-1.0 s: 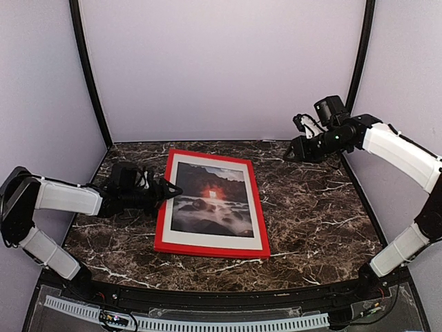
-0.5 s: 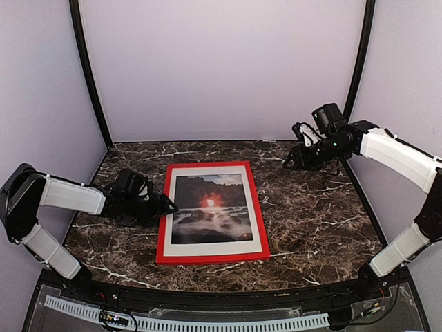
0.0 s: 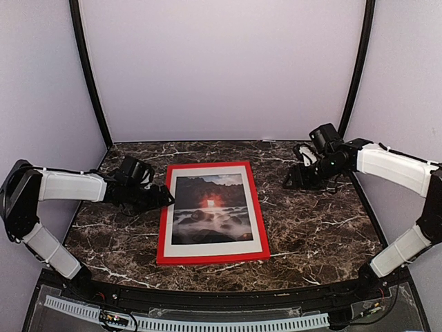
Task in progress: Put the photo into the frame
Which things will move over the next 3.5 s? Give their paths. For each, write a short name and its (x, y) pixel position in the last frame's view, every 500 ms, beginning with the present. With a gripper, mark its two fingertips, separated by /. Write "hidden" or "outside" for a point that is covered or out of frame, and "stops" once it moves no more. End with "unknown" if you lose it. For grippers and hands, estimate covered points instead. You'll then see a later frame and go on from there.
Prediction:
red picture frame with photo: (211, 210) (214, 209) (220, 209) stops
robot's left gripper: (154, 207)/(174, 201) (160, 208)/(180, 204) (172, 201)/(192, 201) (130, 155)/(157, 156) (108, 146)/(136, 147) (93, 161)/(119, 157) (92, 161)/(116, 156) (88, 160)/(112, 158)
robot's right gripper: (283, 186)/(297, 187) (280, 190)/(295, 191) (284, 187)/(304, 188) (295, 175)/(321, 174) (305, 159)/(331, 156) (311, 154)/(337, 152) (316, 156)/(342, 155) (321, 156)/(347, 155)

